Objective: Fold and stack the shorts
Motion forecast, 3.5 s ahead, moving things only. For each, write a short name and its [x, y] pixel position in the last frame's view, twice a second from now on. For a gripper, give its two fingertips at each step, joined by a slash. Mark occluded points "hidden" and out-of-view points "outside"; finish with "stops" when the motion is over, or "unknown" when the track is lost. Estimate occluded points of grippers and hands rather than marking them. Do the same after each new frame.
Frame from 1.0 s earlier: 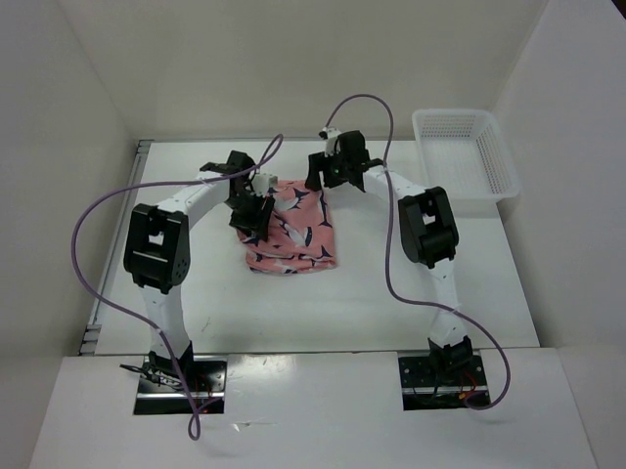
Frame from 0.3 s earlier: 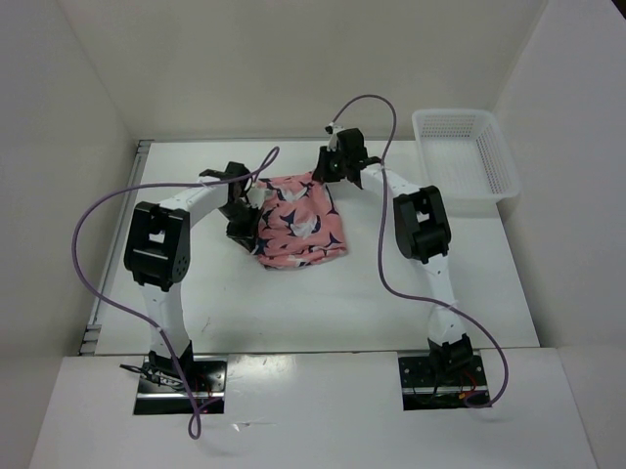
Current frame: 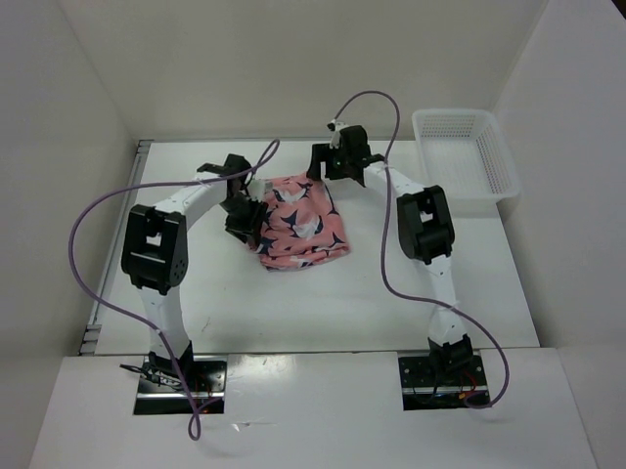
robot's left gripper: [247, 242]/[259, 244] [218, 199]/[243, 205] [240, 206]/[262, 211] [253, 213]/[264, 215] [251, 203]/[270, 207] [181, 160]/[214, 165] [134, 223]/[167, 216] unknown
robot's right gripper: [308, 175]/[328, 173] [338, 159]/[366, 145] [336, 231]/[355, 211] [336, 246]/[338, 242] [324, 263]/[335, 239] [384, 167]/[413, 144] [436, 189]/[472, 185] unknown

